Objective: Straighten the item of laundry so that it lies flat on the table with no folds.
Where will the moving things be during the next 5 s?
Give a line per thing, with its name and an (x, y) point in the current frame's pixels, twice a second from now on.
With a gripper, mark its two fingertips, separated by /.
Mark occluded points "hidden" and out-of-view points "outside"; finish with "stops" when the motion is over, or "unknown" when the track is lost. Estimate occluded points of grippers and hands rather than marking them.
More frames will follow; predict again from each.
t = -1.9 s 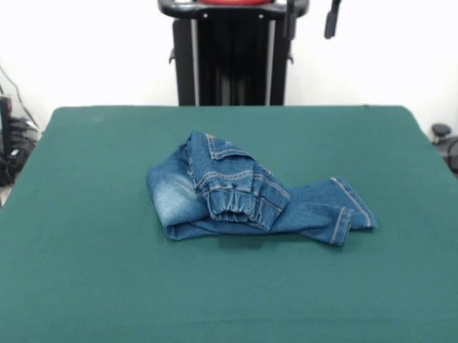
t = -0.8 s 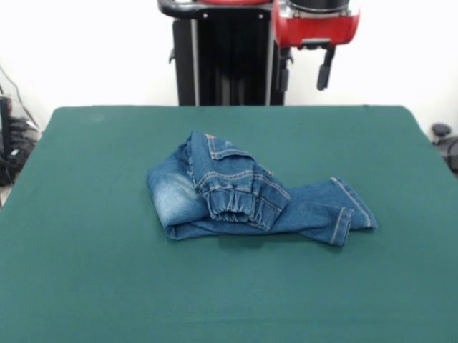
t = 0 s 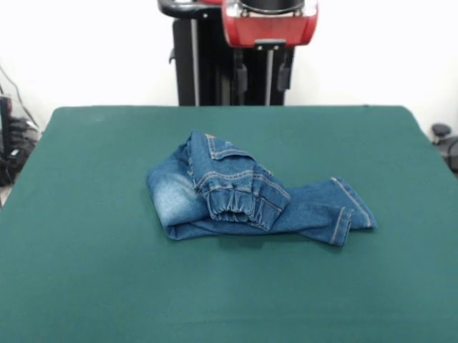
gripper: (282, 92)/(250, 92) (265, 113)/(232, 113) (272, 133)/(239, 134) (271, 147)/(238, 149) (237, 161)/(205, 163) (219, 162)/(187, 164) (236, 164)/(203, 167) (246, 176)/(214, 180) (248, 198)/(218, 203) (256, 193)/(228, 198) (252, 190)/(224, 195)

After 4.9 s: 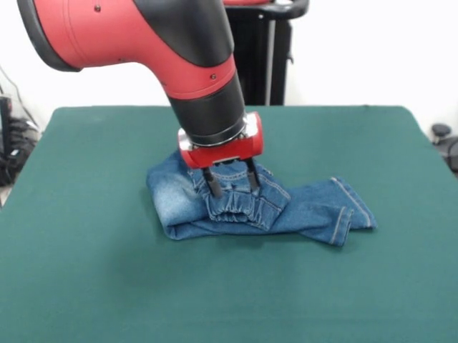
blue jeans: (249, 197) (249, 197) (249, 197) (249, 197) (249, 198) (249, 198) (250, 199) (250, 198) (251, 196) (251, 191) (254, 180)
gripper: (254, 190)/(226, 195) (241, 188)/(214, 193) (239, 191)/(212, 197) (241, 201)/(213, 207) (247, 212)/(219, 218) (252, 218)/(225, 224) (248, 219)/(248, 220) (249, 219)/(248, 219) (254, 206)/(254, 206) (269, 170)/(268, 170) (285, 131)/(284, 132)

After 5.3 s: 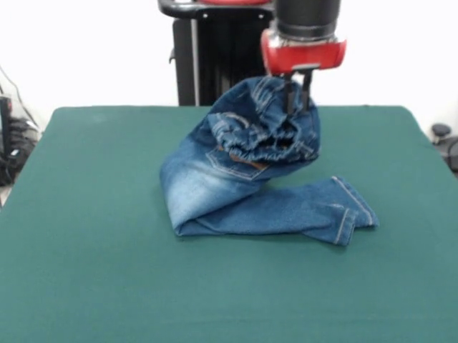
blue jeans: (258, 170) (266, 156) (266, 150) (268, 143) (272, 133) (274, 124) (281, 116) (284, 114) stops
gripper: (301, 112)/(300, 112) (309, 85)/(308, 85) (301, 74)/(300, 74) (307, 62)/(306, 62) (308, 42)/(308, 42) (306, 20)/(305, 20) outside outside outside outside outside

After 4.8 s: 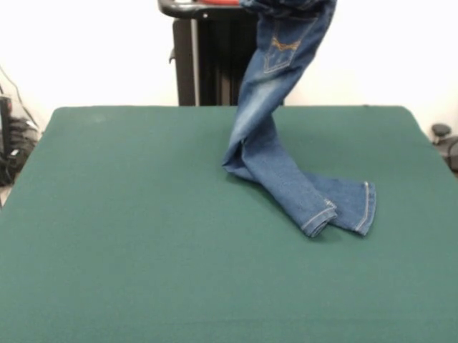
blue jeans: (286, 117) (281, 115) (277, 114) (275, 114) (263, 111) (235, 105) (212, 104) (204, 108) (196, 111) (189, 113) (189, 116)
gripper: outside outside outside outside outside outside outside outside outside (72, 12)/(72, 12) (71, 20)/(71, 20)

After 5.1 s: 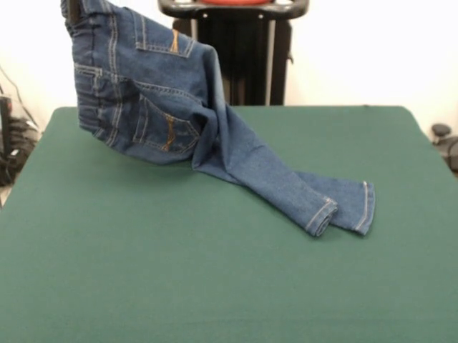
blue jeans: (188, 116) (185, 119) (186, 122) (185, 132) (202, 150) (206, 154) stops
gripper: (69, 21)/(69, 21) (63, 31)/(63, 30) (64, 39)/(64, 39) (71, 47)/(56, 41) (70, 47)/(52, 40) (72, 47)/(54, 41) (115, 65)/(94, 60) (170, 103)/(149, 101) (202, 115)/(181, 115) (204, 102)/(183, 102) (206, 96)/(184, 97)

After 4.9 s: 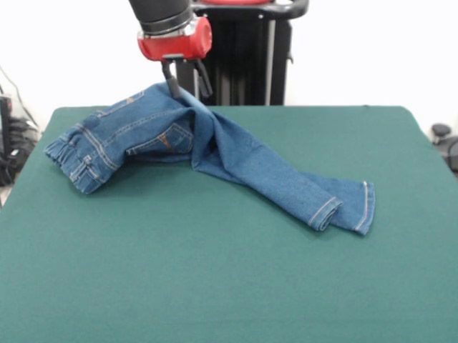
gripper: (205, 96)/(183, 97) (221, 96)/(199, 98) (234, 92)/(213, 94) (232, 94)/(212, 97) (217, 90)/(198, 93) (208, 80)/(188, 82) (213, 82)/(192, 85) (223, 86)/(203, 90) (223, 88)/(203, 91) (205, 91)/(186, 94) (198, 96)/(178, 98)

